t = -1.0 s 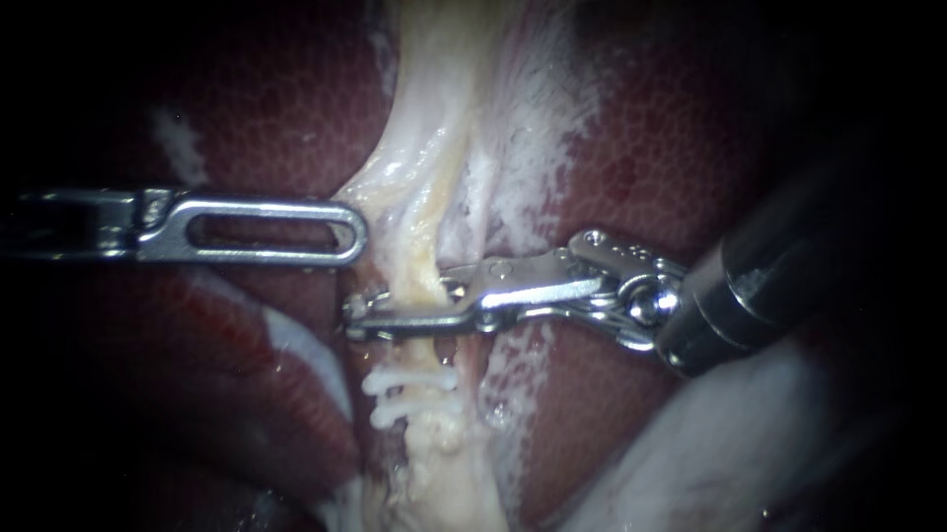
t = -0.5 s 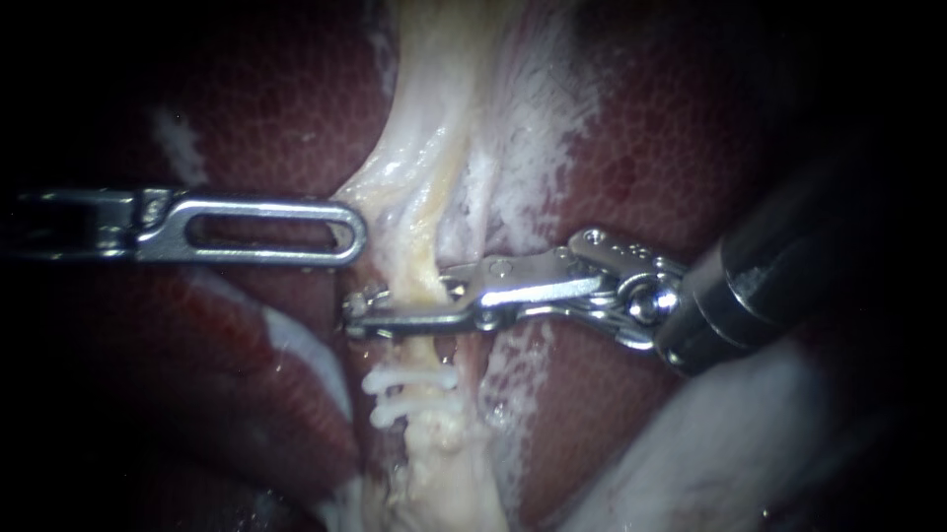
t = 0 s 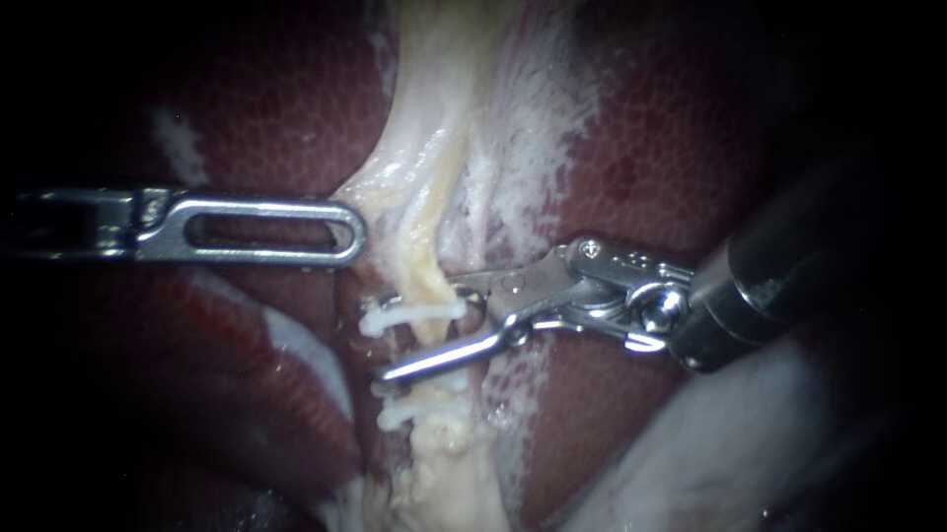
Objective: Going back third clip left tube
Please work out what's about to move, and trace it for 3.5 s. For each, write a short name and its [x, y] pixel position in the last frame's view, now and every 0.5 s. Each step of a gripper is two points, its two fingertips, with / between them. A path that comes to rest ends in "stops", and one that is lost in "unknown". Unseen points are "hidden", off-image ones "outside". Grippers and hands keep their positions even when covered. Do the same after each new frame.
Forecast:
white surgical clip: [413, 315] [409, 312] [405, 319] [404, 321] [405, 322] [405, 322] [422, 320] [432, 319]
pale yellowish gallbladder neck and duct: [419, 242] [418, 242] [416, 245] [416, 245] [416, 245] [416, 245] [431, 246] [440, 247]
left gripper: [364, 232]/[361, 239] [363, 232]/[360, 239] [360, 232]/[357, 239] [360, 232]/[357, 239] [361, 231]/[358, 238] [363, 231]/[358, 238] [387, 233]/[382, 241] [401, 235]/[397, 242]
right gripper: [364, 297]/[376, 383] [364, 286]/[378, 382] [444, 266]/[464, 362] [495, 254]/[514, 353] [534, 244]/[550, 346] [573, 235]/[586, 340] stops

